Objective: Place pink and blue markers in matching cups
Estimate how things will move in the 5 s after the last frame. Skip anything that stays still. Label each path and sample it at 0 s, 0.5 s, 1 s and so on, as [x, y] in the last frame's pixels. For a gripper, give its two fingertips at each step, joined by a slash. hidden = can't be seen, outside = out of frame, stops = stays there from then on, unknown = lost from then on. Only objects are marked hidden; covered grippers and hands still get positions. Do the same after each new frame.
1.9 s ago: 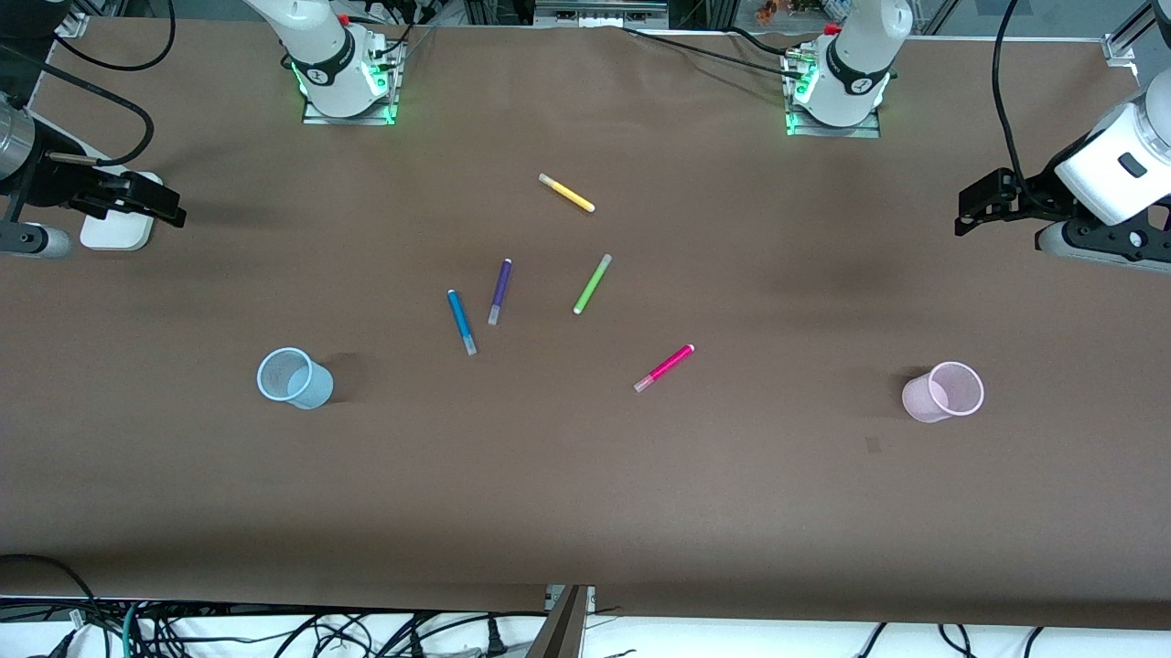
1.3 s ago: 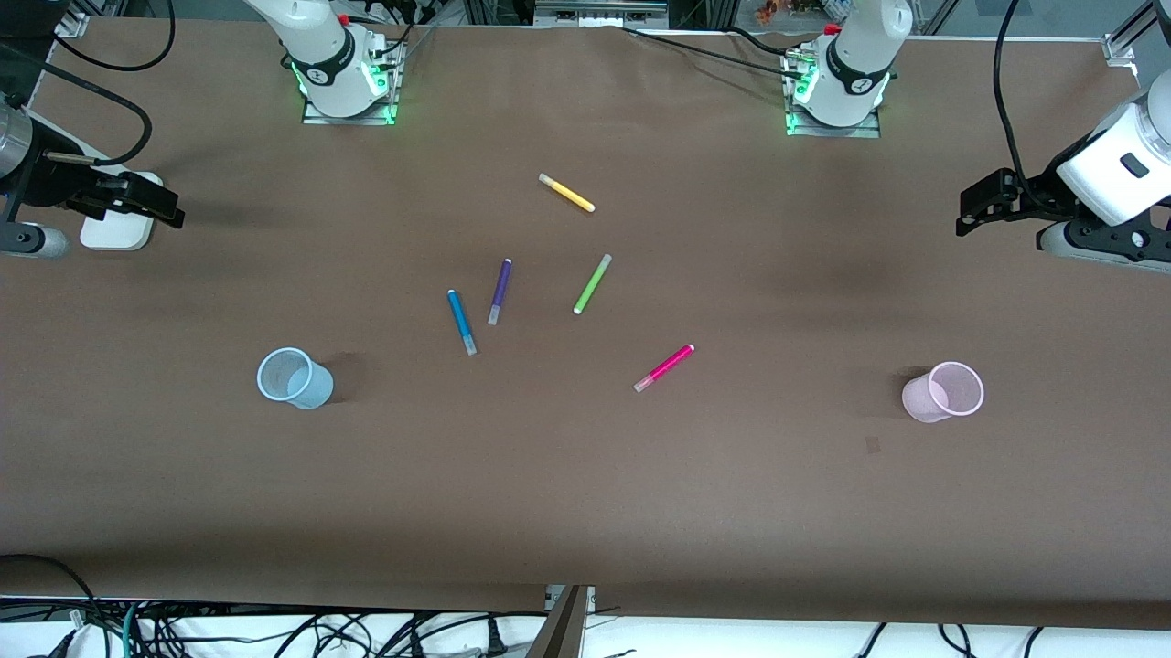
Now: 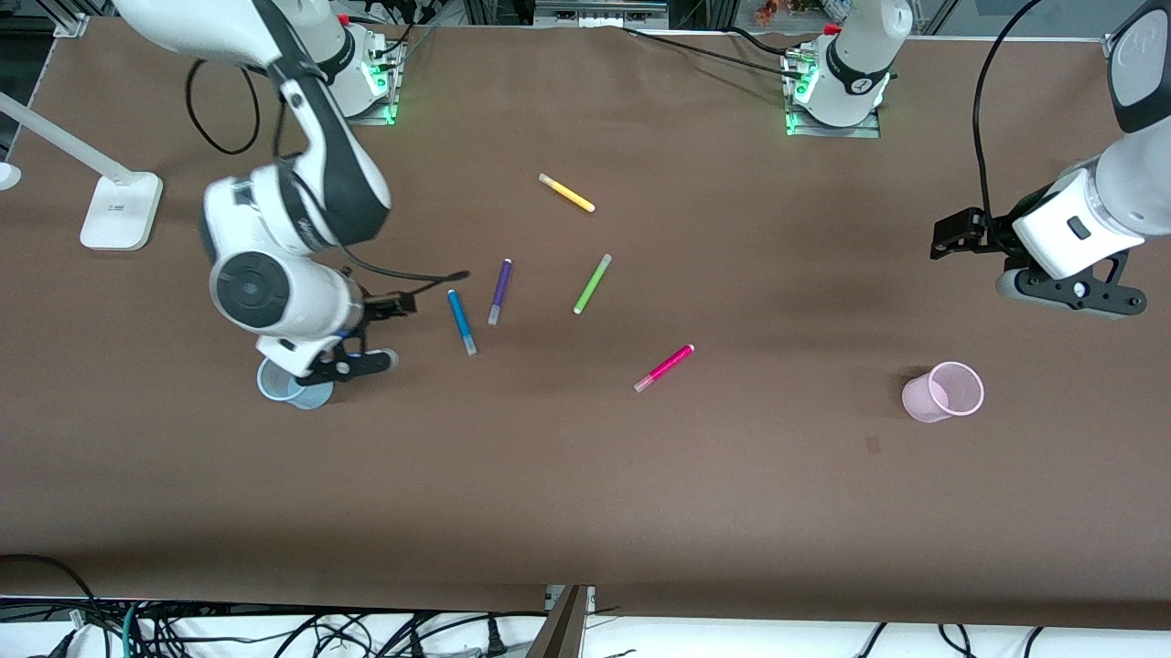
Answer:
blue marker: [461, 322] [461, 322] [461, 322] [461, 322] [461, 322] [461, 322] hidden hidden [296, 374] stops
pink marker: [664, 367] [664, 367] [664, 367] [664, 367] [664, 367] [664, 367] [664, 367] [666, 369] [682, 377] [723, 386] [810, 387]
robot's left gripper: [935, 251]/[1002, 265] [897, 275]/[964, 284] [756, 312]/[817, 322] [686, 317]/[740, 332] [646, 330]/[690, 354] [646, 347]/[685, 377] [656, 358]/[689, 387] [663, 366]/[685, 388] [668, 375]/[679, 387] [707, 389]/[713, 397] [807, 372]/[814, 382]
robot's right gripper: [344, 321]/[400, 311] [414, 350]/[464, 336] [431, 360]/[478, 346] [440, 355]/[484, 341] [454, 351]/[468, 346] [461, 359]/[470, 357] [415, 376]/[424, 370] [351, 374]/[357, 365] [304, 378]/[308, 367] [305, 383]/[306, 372] [303, 378]/[303, 358]

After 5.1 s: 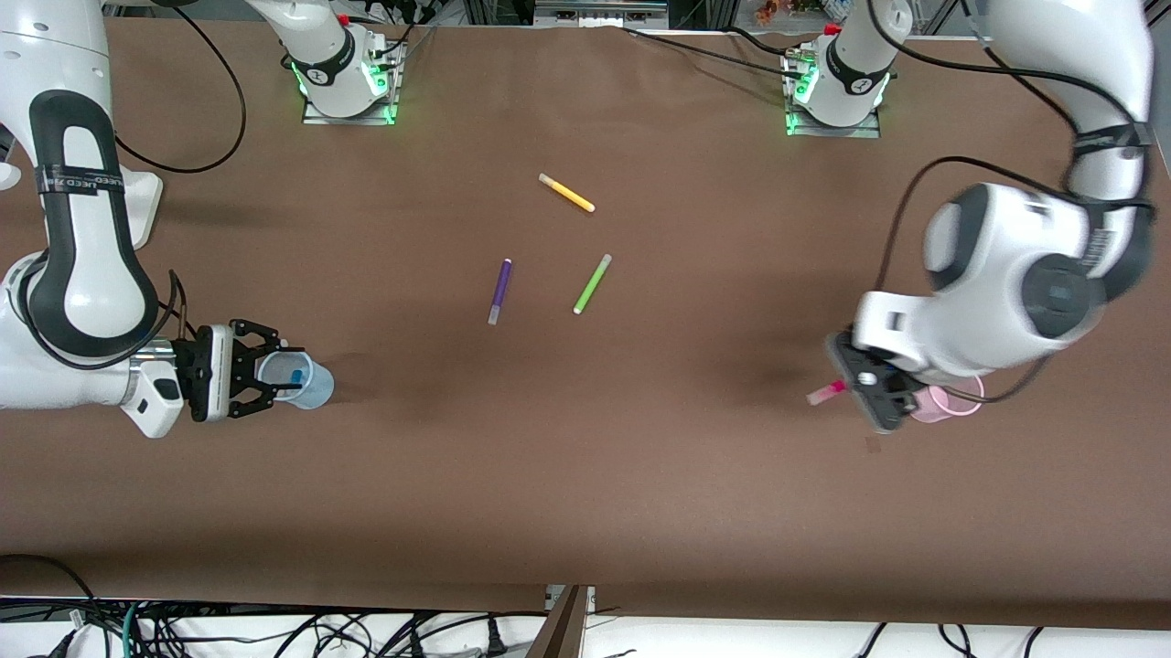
pink marker: [843, 386] [933, 387] [973, 390] [959, 396] [950, 391] [940, 392] stops
robot's left gripper: [843, 375]/[849, 385] [932, 382]/[936, 393] [980, 387]/[984, 398] [957, 395]/[960, 406] [953, 388]/[957, 400] [965, 371]/[982, 423] [1027, 344]/[1068, 405] [984, 293]/[1048, 342] [942, 249]/[1015, 279] [925, 241]/[999, 264] [901, 220]/[977, 235]
robot's right gripper: [298, 383]/[301, 352] [276, 385]/[301, 338] [244, 353]/[291, 322] [207, 291]/[272, 279] [141, 229]/[210, 225] [87, 206]/[161, 208] [89, 215]/[163, 216] stops

